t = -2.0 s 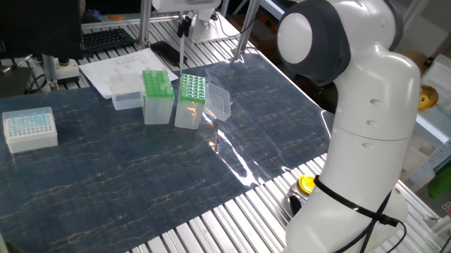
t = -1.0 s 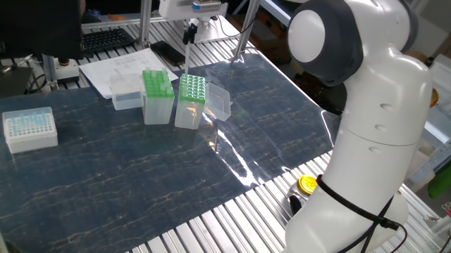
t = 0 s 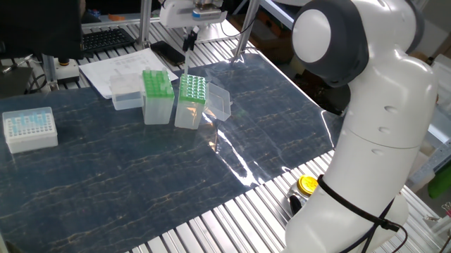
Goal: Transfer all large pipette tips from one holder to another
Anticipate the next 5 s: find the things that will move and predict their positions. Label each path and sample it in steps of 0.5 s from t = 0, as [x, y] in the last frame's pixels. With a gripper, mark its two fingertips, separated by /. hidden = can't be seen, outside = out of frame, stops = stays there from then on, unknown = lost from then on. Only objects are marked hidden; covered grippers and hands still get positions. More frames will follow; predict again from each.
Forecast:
large clear pipette tip: [186, 67] [185, 71] [185, 72] [184, 79] [183, 86] [182, 91] stops
gripper: [189, 50]/[187, 50] [187, 53]/[185, 54] [187, 54]/[185, 54] [187, 54]/[185, 54] [187, 54]/[185, 54] [188, 54]/[184, 54] [190, 52]/[167, 56] [182, 52]/[158, 56] [172, 51]/[147, 54] [169, 51]/[145, 55] [161, 51]/[136, 54]

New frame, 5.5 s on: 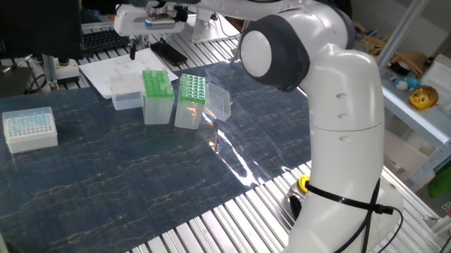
gripper: [158, 56]/[134, 59] [156, 61]/[132, 64] [155, 64]/[131, 67] [154, 67]/[131, 71] [155, 68]/[132, 72] [156, 69]/[133, 72] [156, 70]/[133, 73] [156, 70]/[133, 73] [156, 70]/[133, 73] [156, 70]/[133, 73] [145, 72]/[144, 72]

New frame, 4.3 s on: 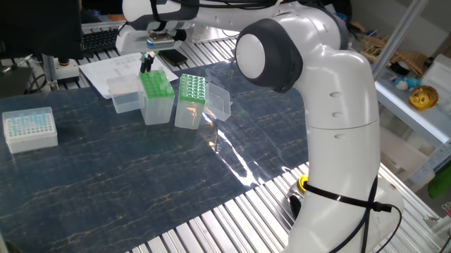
large clear pipette tip: [147, 86] [148, 84] [148, 82] [148, 76] [149, 69] [151, 62] [152, 55] [155, 50] [159, 45] [163, 41] [170, 42]
gripper: [156, 70]/[133, 73] [145, 72]/[144, 72] [146, 68]/[145, 68] [149, 59]/[147, 59] [151, 55]/[149, 55] [153, 48]/[151, 48] [155, 41]/[153, 41] [157, 33]/[155, 33] [159, 29]/[158, 29] [164, 24]/[162, 24] [173, 22]/[171, 22]

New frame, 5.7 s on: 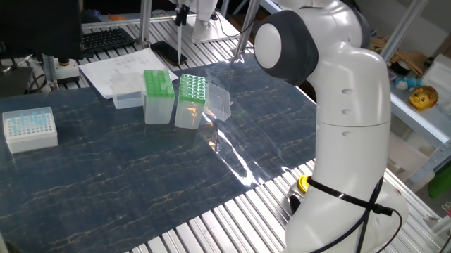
large clear pipette tip: [179, 44] [182, 47] [185, 50] [186, 52] [186, 56] [186, 60] [185, 63] [186, 66] [186, 67] [185, 89] [185, 89]
gripper: [181, 25]/[180, 25] [185, 27]/[184, 28] [188, 32]/[186, 32] [189, 35]/[187, 36] [190, 40]/[188, 40] [189, 43]/[187, 43] [187, 47]/[186, 48] [188, 49]/[186, 49] [188, 49]/[186, 50] [188, 49]/[186, 50] [194, 49]/[181, 51]

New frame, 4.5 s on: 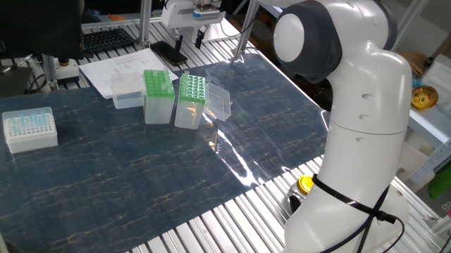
gripper: [188, 49]/[186, 50] [196, 48]/[178, 51] [194, 52]/[172, 55] [190, 52]/[166, 55] [186, 53]/[161, 54] [181, 56]/[154, 53] [177, 59]/[150, 54] [175, 61]/[149, 54] stops

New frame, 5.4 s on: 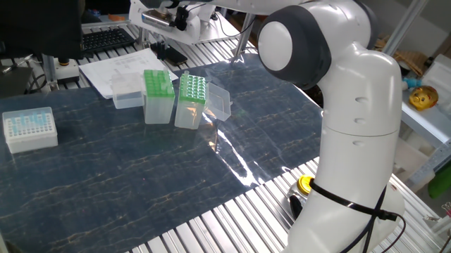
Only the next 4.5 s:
gripper: [164, 60]/[157, 58] [159, 60]/[159, 60] [155, 64]/[155, 64] [154, 66]/[154, 66] stops

